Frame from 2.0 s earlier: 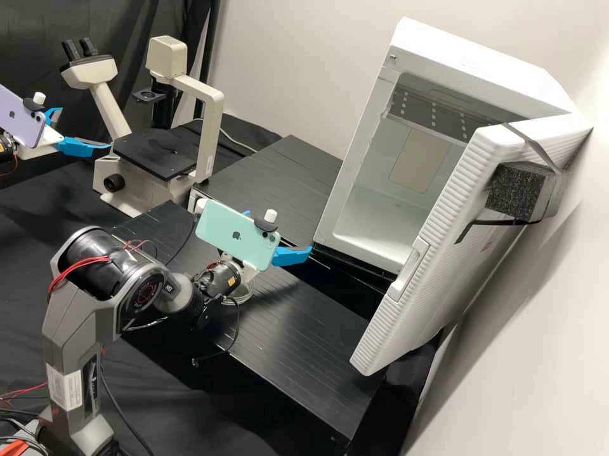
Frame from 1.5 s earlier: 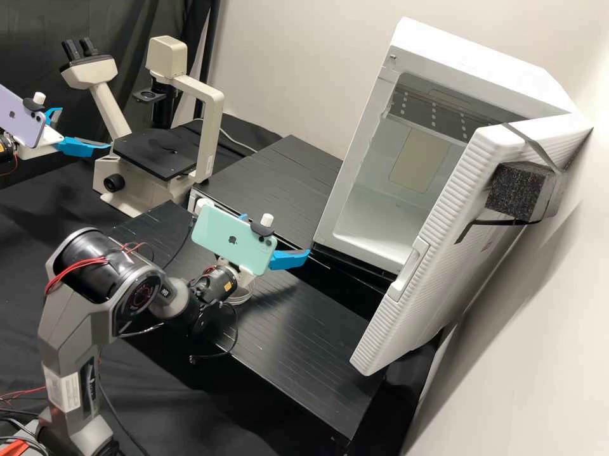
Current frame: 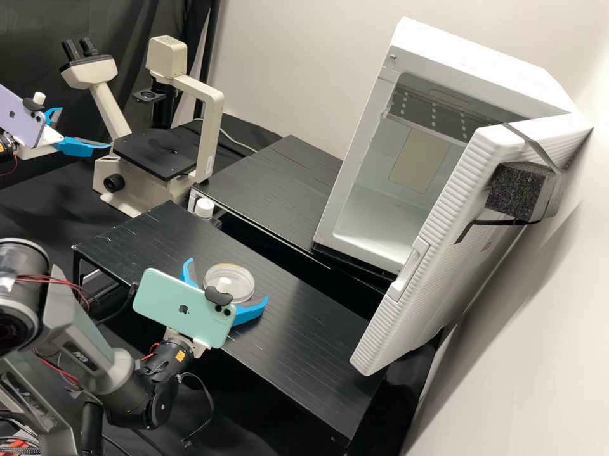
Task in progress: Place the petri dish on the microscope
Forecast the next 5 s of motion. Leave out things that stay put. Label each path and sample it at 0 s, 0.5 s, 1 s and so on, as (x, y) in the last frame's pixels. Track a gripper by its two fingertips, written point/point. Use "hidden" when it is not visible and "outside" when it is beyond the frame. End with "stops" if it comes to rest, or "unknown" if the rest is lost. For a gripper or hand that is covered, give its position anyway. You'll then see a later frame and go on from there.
clear petri dish: (229, 284) (229, 284) (229, 284) (229, 284) (229, 283) (228, 283) (208, 220) (162, 194) (154, 167) (152, 152) (154, 152)
robot's right gripper: (260, 310)/(182, 271) (263, 306)/(183, 271) (257, 297)/(197, 273) (258, 297)/(198, 272) (258, 297)/(198, 272) (258, 294)/(198, 269) (238, 227)/(173, 201) (191, 193)/(127, 180) (178, 162)/(118, 153) (178, 152)/(121, 143) (179, 147)/(124, 139)

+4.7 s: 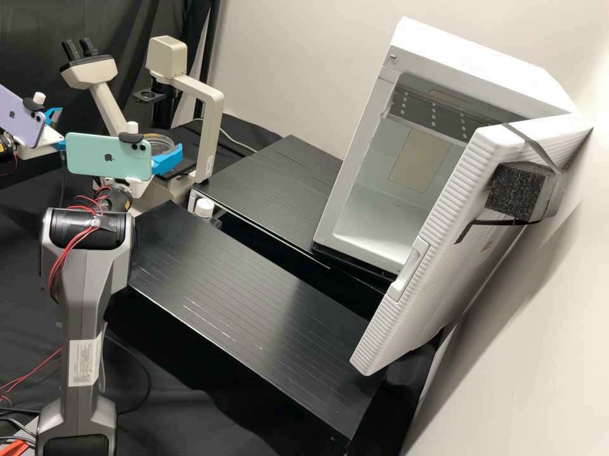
clear petri dish: (153, 148) (154, 155) (157, 158) (161, 158) stops
robot's right gripper: (179, 147)/(122, 138) (181, 151)/(128, 145) (180, 157)/(128, 148) (184, 157)/(134, 144) (185, 156)/(136, 145) (186, 159)/(138, 147) (191, 163)/(129, 148) (191, 163)/(129, 148) (186, 163)/(121, 151) (193, 176)/(125, 164) (188, 196)/(109, 184)

